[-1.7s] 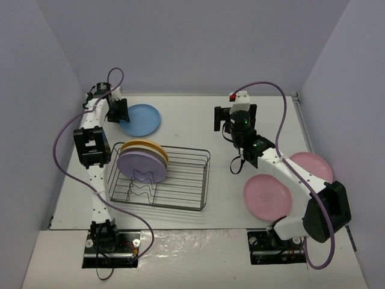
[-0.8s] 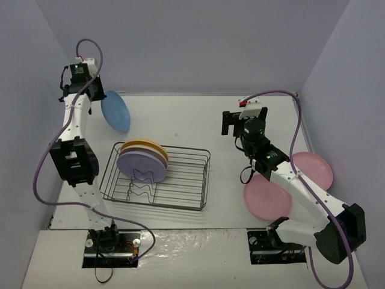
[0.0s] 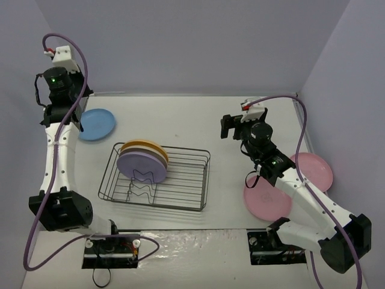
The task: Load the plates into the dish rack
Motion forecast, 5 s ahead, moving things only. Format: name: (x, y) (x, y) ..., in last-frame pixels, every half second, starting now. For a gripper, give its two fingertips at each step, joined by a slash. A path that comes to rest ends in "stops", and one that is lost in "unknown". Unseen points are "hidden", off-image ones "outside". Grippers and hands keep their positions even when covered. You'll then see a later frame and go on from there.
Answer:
blue plate: (95, 125) (95, 125) (96, 125) (97, 125) (103, 120) (110, 93) (122, 82) (144, 118) (152, 149) (153, 161) (154, 163)
robot's left gripper: (85, 81)/(86, 81) (74, 140)/(91, 127) (82, 147)/(95, 134) (86, 143)/(92, 135) (91, 134)/(92, 133) (87, 111)/(88, 111) (97, 71)/(98, 71) (126, 96)/(127, 97) (133, 140)/(134, 141) (133, 146)/(134, 147) (128, 147)/(129, 148)
robot's right gripper: (221, 120)/(246, 115) (220, 123)/(243, 118) (219, 125)/(243, 120) (220, 127)/(243, 121) (222, 128)/(245, 123) (223, 128)/(246, 122) (223, 129)/(246, 123) (218, 131)/(241, 123) (217, 129)/(240, 119) (214, 132)/(236, 121) (212, 134)/(233, 122)

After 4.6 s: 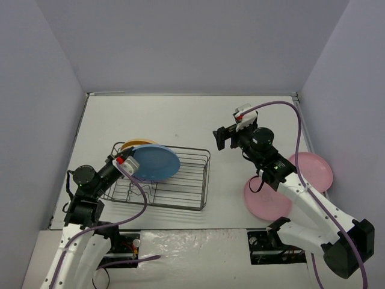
blue plate: (153, 163) (154, 163) (154, 164) (154, 165) (158, 157) (164, 148) (151, 163) (140, 165) (135, 166) (137, 171) (141, 168)
robot's left gripper: (133, 147)/(134, 149) (126, 147)/(128, 148) (127, 153)/(128, 154) (132, 156)/(133, 157) (120, 144)/(142, 163) (108, 105)/(135, 117) (68, 125)/(89, 111) (69, 142)/(87, 126) (68, 145)/(87, 129) stops
robot's right gripper: (213, 132)/(235, 121) (209, 136)/(229, 123) (181, 173)/(187, 146) (168, 163)/(171, 147) (169, 153)/(170, 150) (182, 140)/(183, 137) (166, 154)/(167, 151) (154, 157)/(155, 154) (149, 157)/(150, 155) (148, 166)/(150, 161) (146, 172)/(154, 151)

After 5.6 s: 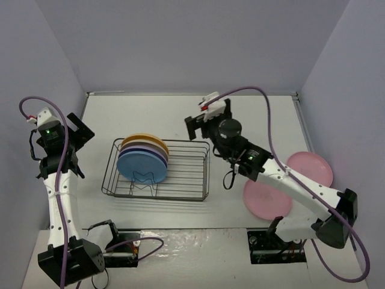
pink plate: (268, 197) (268, 197) (268, 197) (269, 194) (270, 192) (271, 192) (251, 149) (217, 125) (179, 124) (171, 129) (168, 131)
robot's left gripper: (68, 145)/(88, 130) (76, 144)/(94, 130) (77, 144)/(95, 130) (77, 144)/(95, 130) (77, 144)/(95, 130) (76, 144)/(95, 130) (78, 142)/(97, 128) (95, 130)/(112, 119) (136, 125)/(150, 122) (127, 130)/(144, 124) (127, 129)/(144, 124)
robot's right gripper: (187, 120)/(211, 108) (267, 145)/(289, 157) (253, 171)/(272, 179) (250, 172)/(258, 176) (251, 178)/(255, 180) (252, 181)/(255, 182) (234, 155)/(235, 156) (209, 140)/(210, 139) (179, 152)/(179, 151) (177, 154)/(177, 153) (177, 156)/(176, 155)

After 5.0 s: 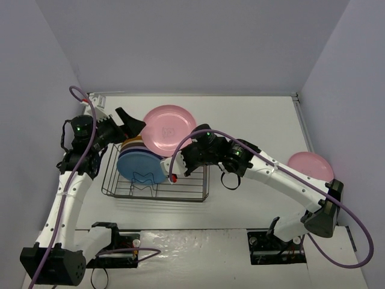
pink plate: (168, 131) (165, 131) (164, 132) (158, 128) (158, 133) (159, 131) (161, 132) (150, 148) (141, 161) (138, 164) (137, 173)
robot's left gripper: (129, 128)/(145, 123) (145, 122)/(146, 121) (145, 118)/(147, 118) (134, 112)/(135, 113) (137, 117)/(139, 118) (137, 116)/(139, 117) (114, 111)/(137, 115) (95, 139)/(115, 129) (82, 152)/(102, 137) (80, 156)/(99, 140) (80, 158)/(98, 141)
robot's right gripper: (176, 156)/(176, 155) (174, 158)/(174, 156) (175, 162)/(170, 141) (180, 138)/(188, 111) (180, 117)/(191, 100) (177, 118)/(178, 116) (182, 114)/(184, 113) (170, 132)/(172, 129) (149, 156)/(150, 154) (145, 155)/(146, 153) (142, 161)/(142, 159)

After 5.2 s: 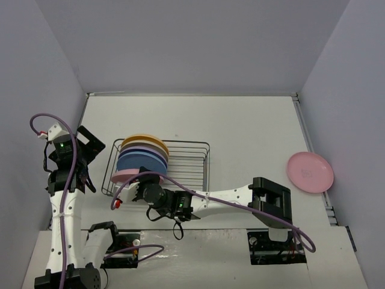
pink plate: (310, 172) (310, 172) (310, 172) (310, 172) (310, 172) (310, 172) (310, 170) (308, 166) (276, 141) (235, 114) (161, 151)
robot's left gripper: (79, 158)/(98, 141) (78, 159)/(97, 142) (79, 159)/(97, 142) (81, 157)/(99, 141) (84, 156)/(102, 140) (89, 152)/(108, 138) (90, 150)/(108, 136) (87, 151)/(106, 136) (86, 151)/(104, 136) (86, 150)/(104, 135) (85, 154)/(103, 139)
robot's right gripper: (140, 169)/(141, 167) (139, 176)/(143, 162) (147, 153)/(161, 129) (270, 119)/(292, 133) (292, 149)/(304, 170) (314, 172)/(316, 195) (309, 176)/(310, 194) (309, 183)/(309, 187) (304, 165)/(305, 166) (258, 115)/(260, 116) (175, 141)/(176, 139)

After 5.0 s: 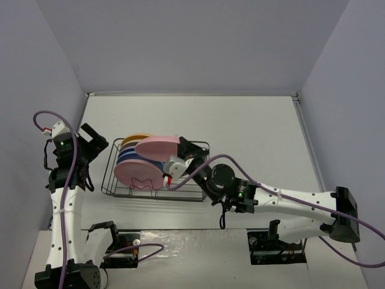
pink plate: (163, 149) (142, 165) (136, 170) (135, 172) (136, 172) (137, 175) (136, 173) (134, 173) (132, 177) (133, 176) (136, 172)
robot's left gripper: (85, 154)/(103, 139) (87, 157)/(104, 141) (81, 162)/(99, 145) (78, 162)/(95, 145) stops
robot's right gripper: (178, 139)/(179, 137) (154, 153)/(155, 151) (138, 170)/(138, 169) (140, 167)/(141, 166) (142, 165)/(142, 164) (141, 170)/(142, 169) (142, 168)/(143, 167) (137, 169)/(137, 168) (135, 173)/(135, 172) (133, 176)/(134, 175) (137, 170)/(138, 169)

